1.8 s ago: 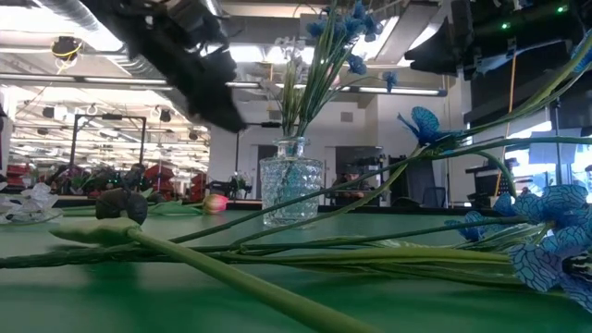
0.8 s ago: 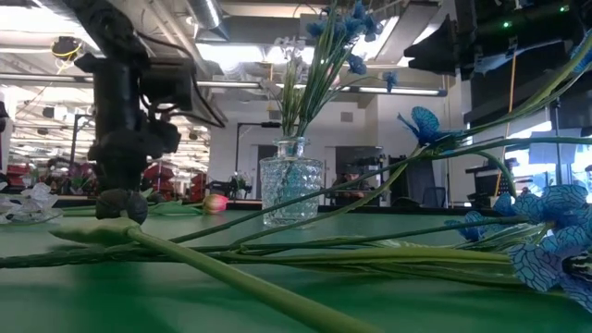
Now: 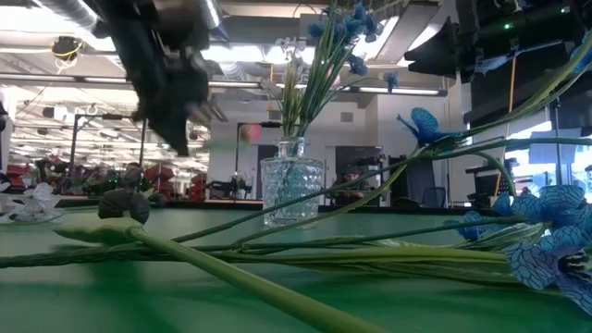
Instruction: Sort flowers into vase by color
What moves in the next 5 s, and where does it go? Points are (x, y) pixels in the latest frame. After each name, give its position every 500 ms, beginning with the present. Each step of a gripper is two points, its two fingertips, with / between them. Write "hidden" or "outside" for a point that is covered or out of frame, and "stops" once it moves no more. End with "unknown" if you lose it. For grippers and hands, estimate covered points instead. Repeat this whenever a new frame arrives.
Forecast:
pink tulip: (211, 142) hidden (253, 9) (273, 18) (289, 31) (294, 44) (288, 62) (282, 80) (277, 92) (271, 102) (266, 108)
robot's left gripper: (187, 155)/(187, 155) (225, 20)/(225, 20) (241, 5)/(241, 5) (280, 25)/(280, 25) (292, 51)/(292, 51) (294, 63)/(294, 63) (293, 81)/(293, 81) (288, 102)/(291, 99) (271, 102)/(278, 95) (265, 102)/(273, 95) (236, 133)/(244, 128)

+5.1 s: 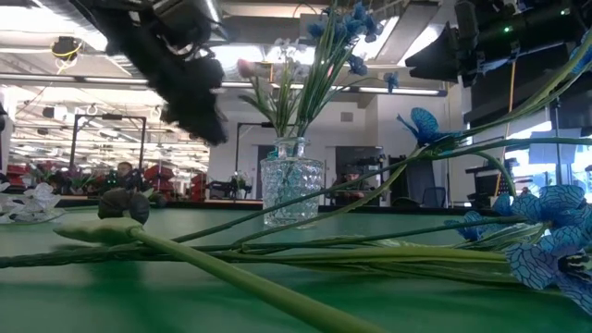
dark long-stemmed flower: (194, 257) (194, 257) (194, 257) (194, 257) (194, 257) (194, 257) (197, 258) (216, 256) (261, 146) (296, 12) hidden
blue flower sprig: (416, 222) (416, 222) (416, 222) (416, 222) (416, 222) (416, 222) (416, 222) (422, 224) (433, 225) (439, 223) (439, 223)
robot's left gripper: (217, 145)/(225, 142) (173, 126)/(159, 107) (156, 125)/(153, 104) (160, 132)/(160, 113) (159, 132)/(157, 116) (160, 132)/(157, 117) (157, 136)/(154, 121) (163, 138)/(162, 127) (165, 139)/(165, 128) (163, 18)/outside outside
robot's right gripper: (405, 65)/(410, 75) (405, 63)/(410, 74) outside outside outside (173, 165)/(218, 190) (130, 209)/(182, 228) (127, 242)/(180, 252) (154, 221)/(159, 222) (217, 20)/(218, 21) outside

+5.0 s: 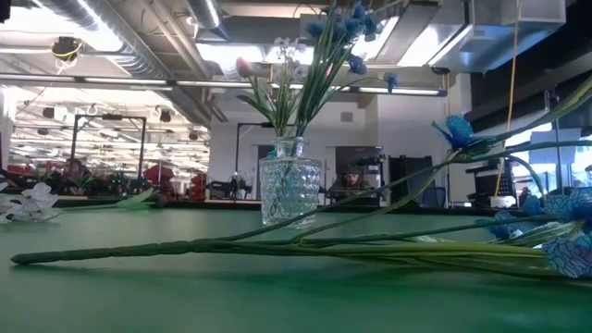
dark long-stemmed flower: hidden hidden hidden hidden hidden (476, 5) (461, 8) hidden hidden (255, 53) (263, 63)
robot's left gripper: outside outside outside outside outside outside outside outside outside outside (273, 28)/(275, 24)

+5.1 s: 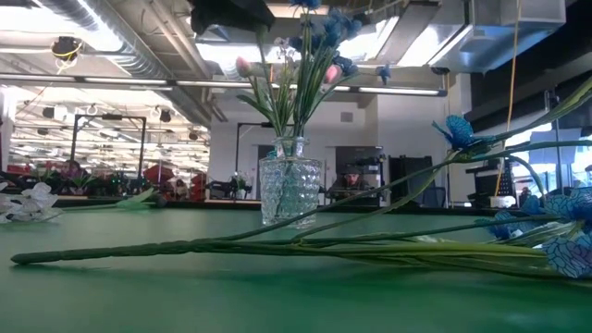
dark long-stemmed flower: (265, 65) (258, 73) (255, 76) stops
robot's left gripper: (270, 30)/(274, 23) (239, 21)/(242, 2) (157, 51)/(159, 39) (124, 91)/(137, 93) (142, 120)/(156, 121) (119, 189)/(130, 195) (124, 206)/(136, 208) (135, 193)/(135, 193) (173, 45)/(173, 44) outside outside

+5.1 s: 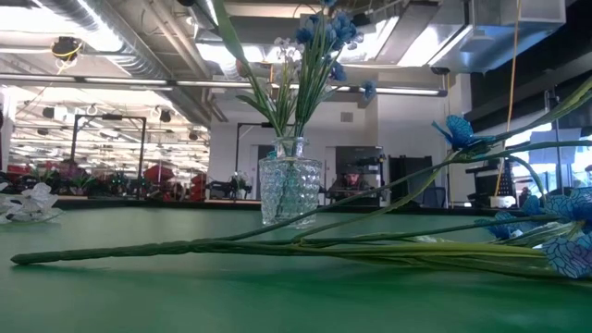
dark long-stemmed flower: hidden (286, 28) (297, 37) (294, 60) (290, 70) (279, 74) stops
white flower sprig: (26, 204) (26, 204) (26, 204) (26, 204) (26, 204) (26, 204) (26, 204) (26, 204) (32, 203) (42, 200) (88, 46)
robot's left gripper: outside outside outside (297, 13)/(297, 13) (295, 15)/(306, 3) outside outside outside outside outside outside

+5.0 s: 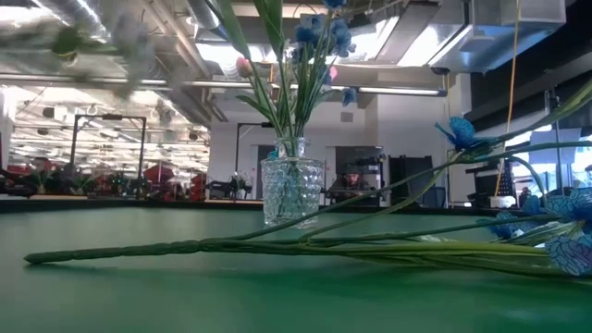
white flower sprig: (88, 46) hidden hidden (209, 11) (209, 11) (209, 11) (210, 13) (242, 24) (280, 40) (286, 54) (289, 63)
robot's left gripper: outside outside outside outside outside outside outside (267, 31)/(267, 31) (283, 60)/(283, 60) (288, 80)/(288, 80) (290, 82)/(290, 82)
robot's right gripper: outside outside outside outside outside (398, 60)/(403, 67) (391, 127)/(400, 128) (364, 135)/(370, 137) (359, 138)/(363, 145) stops

